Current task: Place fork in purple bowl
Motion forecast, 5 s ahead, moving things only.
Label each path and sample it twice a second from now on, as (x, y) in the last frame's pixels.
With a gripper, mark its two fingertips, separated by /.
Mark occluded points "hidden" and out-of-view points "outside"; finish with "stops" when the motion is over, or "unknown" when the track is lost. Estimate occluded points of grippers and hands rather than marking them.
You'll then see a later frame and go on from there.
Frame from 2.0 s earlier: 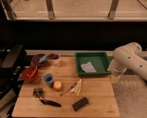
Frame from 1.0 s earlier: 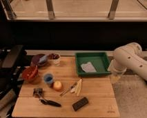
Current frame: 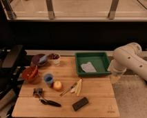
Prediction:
robot's right gripper: (113, 84)/(109, 70) (106, 83)/(101, 70) (93, 84)/(87, 72) (83, 85)/(77, 74) (80, 87)/(73, 76) (80, 86)/(73, 76) (73, 89)/(66, 79) (71, 91)/(64, 81) (71, 91)/(65, 82) (72, 92)/(65, 83) (71, 92)/(64, 84)

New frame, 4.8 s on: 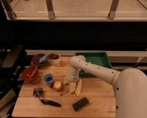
metal fork: (69, 89) (68, 89) (68, 88) (67, 88) (68, 87) (68, 81) (65, 68) (59, 59) (58, 57) (54, 54) (51, 52)
robot's right gripper: (71, 92)/(65, 83) (71, 92)/(64, 84) (68, 89)/(66, 86) (67, 88)/(67, 88) (68, 88)/(67, 88) (68, 82)/(68, 81) (67, 69)/(67, 69) (60, 57)/(59, 56) (60, 57)/(59, 56) (56, 53)/(55, 52) (51, 51)/(50, 50)

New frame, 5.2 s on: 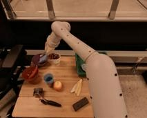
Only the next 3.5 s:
metal fork: (48, 51) (48, 51) (46, 52) (39, 52) (37, 53) (35, 54) (35, 57) (37, 59)
robot's right gripper: (48, 51)/(48, 50) (48, 51)/(48, 51) (47, 51)/(46, 51) (40, 51)/(39, 50) (37, 53)/(36, 52) (36, 55)/(35, 54) (39, 60)/(33, 53) (42, 61)/(34, 51)

